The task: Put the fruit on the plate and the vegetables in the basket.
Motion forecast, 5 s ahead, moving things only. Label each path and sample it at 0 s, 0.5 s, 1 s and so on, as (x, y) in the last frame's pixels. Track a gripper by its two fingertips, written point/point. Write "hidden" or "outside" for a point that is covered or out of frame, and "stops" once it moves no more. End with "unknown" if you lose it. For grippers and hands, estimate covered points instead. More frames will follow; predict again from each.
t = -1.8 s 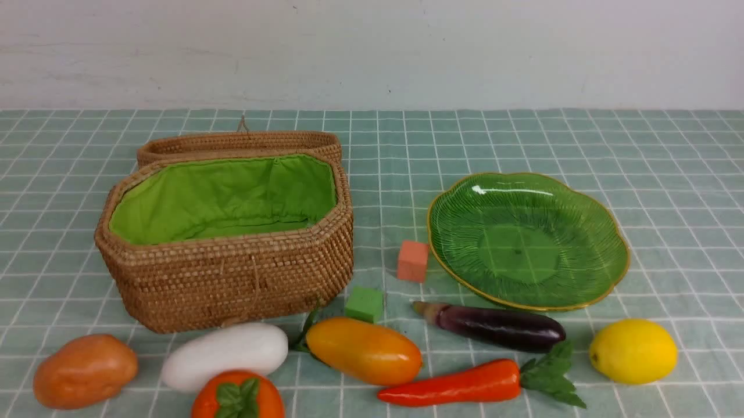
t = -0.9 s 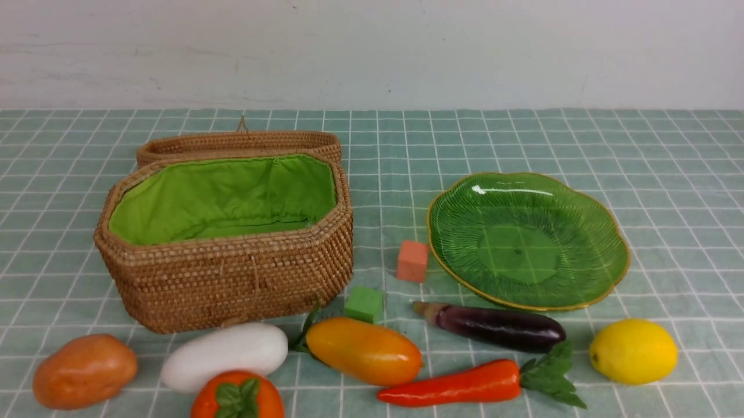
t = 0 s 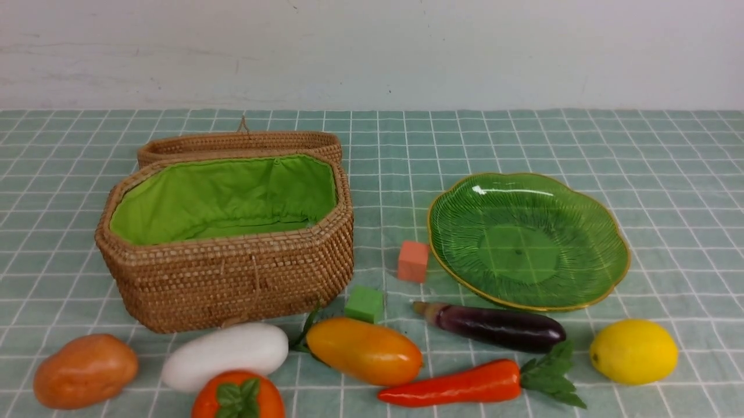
yellow lemon: (634, 352) (634, 352) (634, 352) (634, 352) (634, 352) (641, 353) (642, 259) (581, 225) (539, 242) (537, 244) hidden
robot's right gripper: outside outside (672, 269)/(714, 280) (661, 264)/(700, 329) (629, 301)/(669, 361) (621, 333)/(669, 379) (642, 230)/(703, 251) (526, 192)/(573, 188) (511, 228)/(562, 226) (499, 330)/(507, 288) (482, 404)/(478, 360)

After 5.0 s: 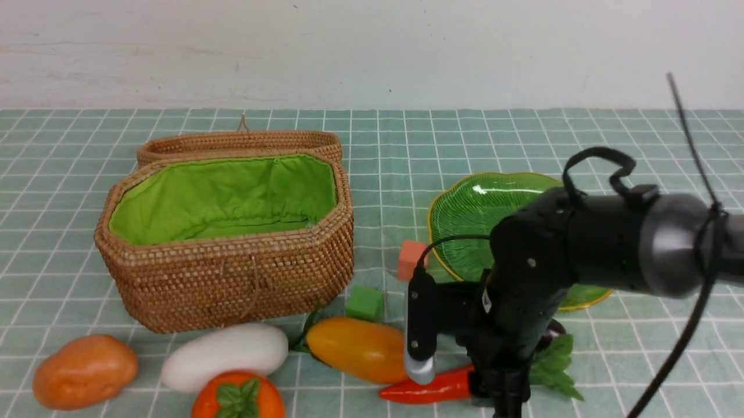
red carrot with leaves: (484, 379) (494, 380) (369, 243) (261, 155) (227, 239) stops
purple eggplant: (494, 327) (494, 327) (494, 327) (494, 327) (494, 327) (494, 328) (494, 329) (494, 331) (504, 346) (477, 309) (374, 171)
robot's right gripper: (482, 404)/(478, 360) (495, 408)/(488, 371) (251, 118)/(268, 87) (246, 151)/(286, 121) (408, 161)/(431, 122) (468, 302)/(482, 248) (428, 359)/(438, 300) (433, 359)/(443, 302) (464, 370)/(475, 332) (465, 379)/(472, 355) (380, 199)/(393, 175)

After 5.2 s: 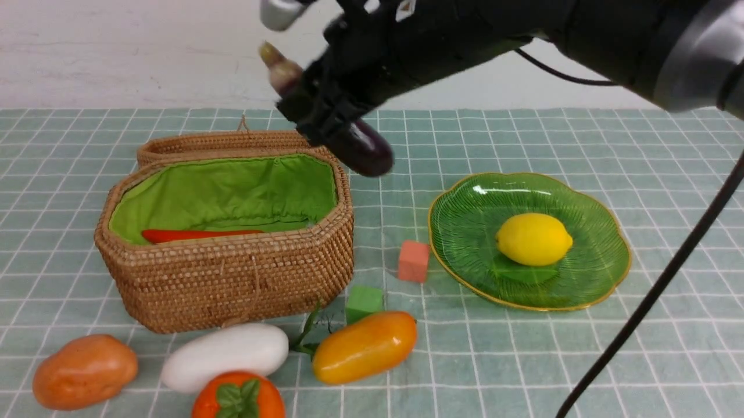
purple eggplant: (332, 116) (233, 147) hidden hidden hidden hidden hidden hidden hidden hidden hidden
orange mango: (365, 347) (365, 347) (365, 347) (365, 347) (365, 347) (373, 347) (408, 316) (515, 204) (481, 250) stops
robot's right gripper: (270, 103)/(287, 78) (195, 142)/(215, 122) (156, 199)/(194, 148) (350, 273)/(345, 213) (353, 374)/(340, 306) (374, 386)/(364, 334) (382, 350)/(380, 294) (490, 210)/(522, 186) (468, 250)/(510, 231) (554, 190)/(584, 179) (737, 329)/(737, 329)

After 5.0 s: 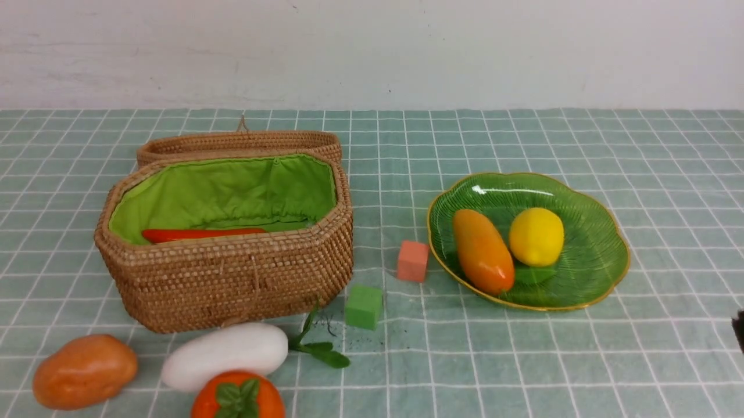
robot's right gripper: (737, 329)/(737, 329) outside outside outside outside outside outside outside stops

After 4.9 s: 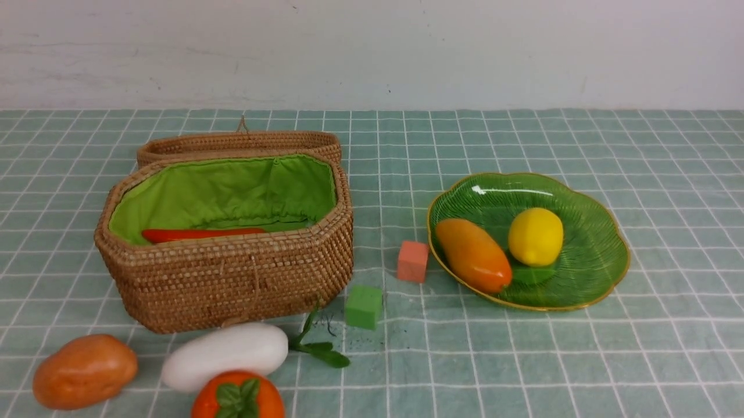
brown potato: (85, 372) (85, 372) (85, 372) (85, 372) (85, 372) (85, 372) (85, 372) (85, 372) (85, 372) (73, 367) (84, 350)
robot's left gripper: outside outside outside outside/(12, 384) outside outside/(19, 150) (37, 310)/(75, 298) (2, 317)/(91, 296) (25, 317)/(98, 333) (39, 363)/(106, 389) (59, 385)/(93, 396)

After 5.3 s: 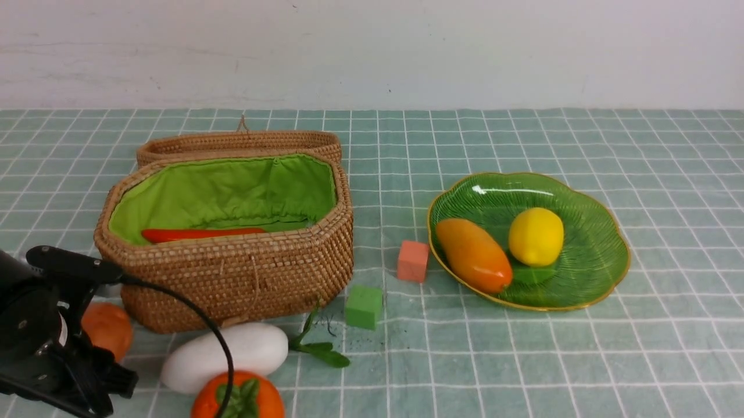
brown potato: (91, 340) (50, 370) (71, 358) (65, 361) (64, 361) (60, 360) (43, 349) (44, 261) (105, 161) (175, 190) (217, 207)
robot's left gripper: (52, 384)/(91, 393) outside/(75, 346) (11, 353)/(89, 356) (17, 330)/(92, 337) (21, 340)/(93, 340) (29, 360)/(97, 356) (13, 363)/(83, 359) outside/(25, 260) (146, 160)/(207, 156) (162, 175)/(228, 177) (130, 185)/(194, 191)

